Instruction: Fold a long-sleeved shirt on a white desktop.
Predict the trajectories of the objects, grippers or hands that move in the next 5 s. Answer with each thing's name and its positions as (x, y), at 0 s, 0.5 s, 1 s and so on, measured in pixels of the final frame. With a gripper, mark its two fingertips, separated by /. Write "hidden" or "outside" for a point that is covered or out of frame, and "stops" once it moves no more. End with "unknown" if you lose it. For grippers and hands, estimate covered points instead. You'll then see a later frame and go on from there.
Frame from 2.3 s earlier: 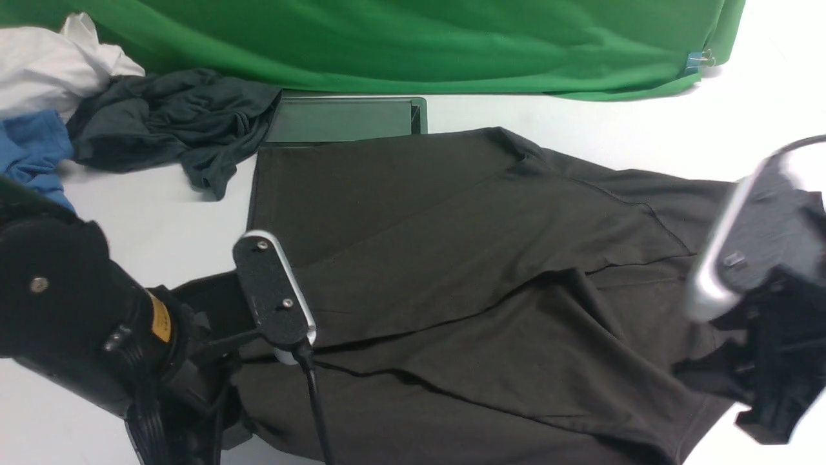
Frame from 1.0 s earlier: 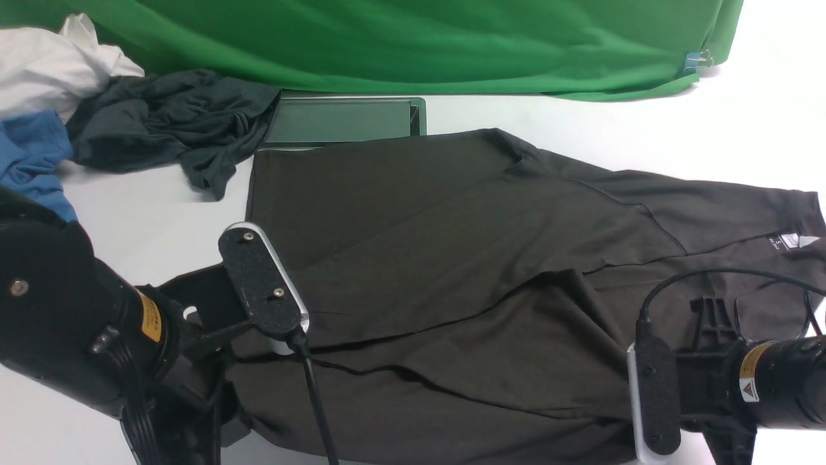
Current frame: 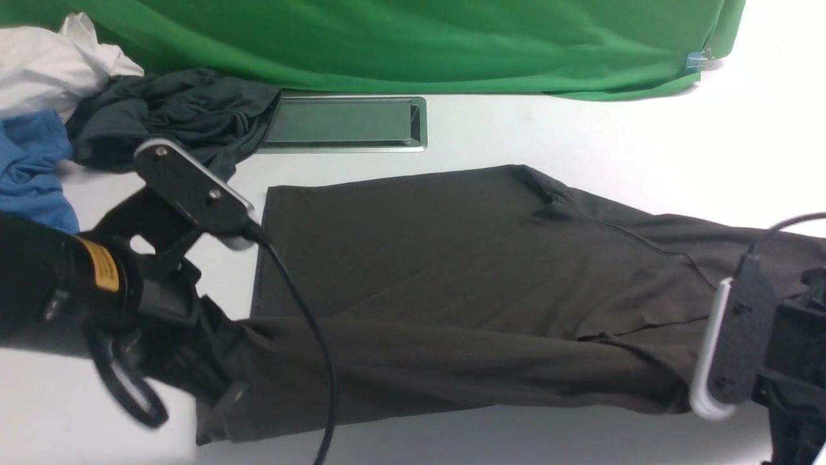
dark grey long-sleeved shirt: (493, 302) (485, 297) (481, 260) (480, 241) (480, 235) (480, 235) (485, 230) (485, 230) (485, 230) (492, 230) (527, 231)
robot's left gripper: (219, 332)/(224, 337) (214, 302)/(220, 305) (229, 199)/(234, 201) (245, 174)/(251, 176) (225, 132)/(254, 143) (322, 149)/(323, 150) (364, 283)/(365, 285) (318, 315)/(319, 317) (320, 323)/(321, 324) stops
robot's right gripper: (732, 373)/(734, 367) (671, 288)/(673, 283) (626, 178)/(628, 174) (603, 170)/(609, 161) (601, 138)/(620, 124) (550, 200)/(551, 200) (547, 106)/(549, 105) (774, 109)/(782, 108) (816, 220)/outside (791, 253)/outside (800, 257)/(810, 259)

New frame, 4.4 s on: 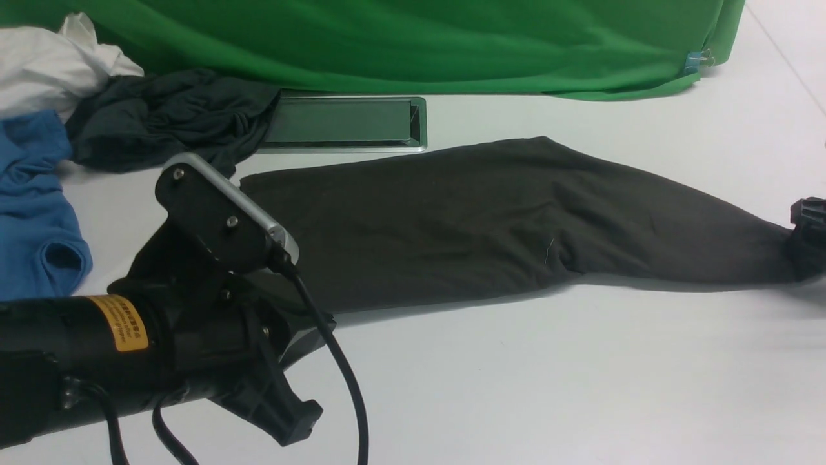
dark grey long-sleeved shirt: (485, 230) (520, 231) (555, 232) (556, 227) (507, 222) (474, 227) (462, 234) stops
robot's left gripper: (319, 327)/(321, 329) (319, 328)/(321, 329) (317, 337)/(318, 338) (289, 322)/(291, 323) (233, 342)/(235, 344) (220, 334)/(222, 335) (223, 326)/(224, 327) (203, 293)/(205, 295) (232, 277)/(234, 278) (115, 232)/(117, 234) (36, 340)/(39, 342)
robot's right gripper: (792, 253)/outside (798, 257)/(809, 260) outside outside (545, 11)/(555, 11) (400, 77)/(410, 77) (357, 99)/(400, 100) (551, 91)/(554, 89) (486, 264)/(487, 263) (585, 155)/(587, 154) outside

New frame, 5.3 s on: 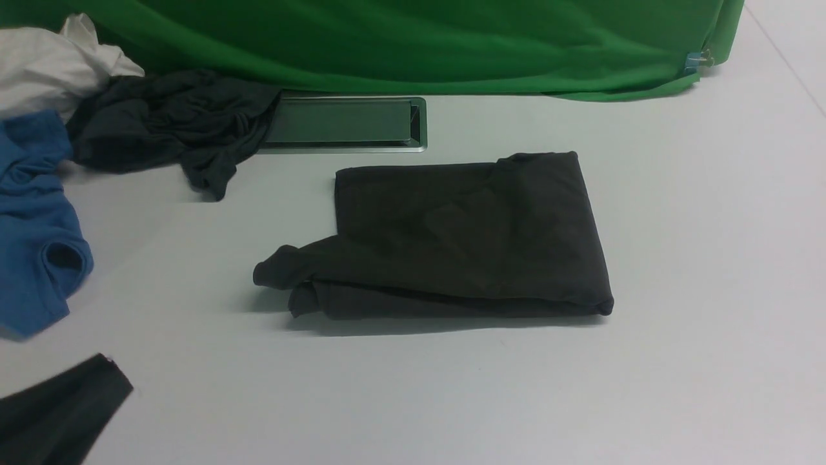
robot's left gripper: (106, 373)/(108, 375) (139, 396)/(141, 398) (137, 396)/(140, 398) (137, 396)/(139, 398) (137, 395)/(139, 398) (135, 392)/(137, 395) (33, 376)/(36, 376) (45, 395)/(47, 395) stops

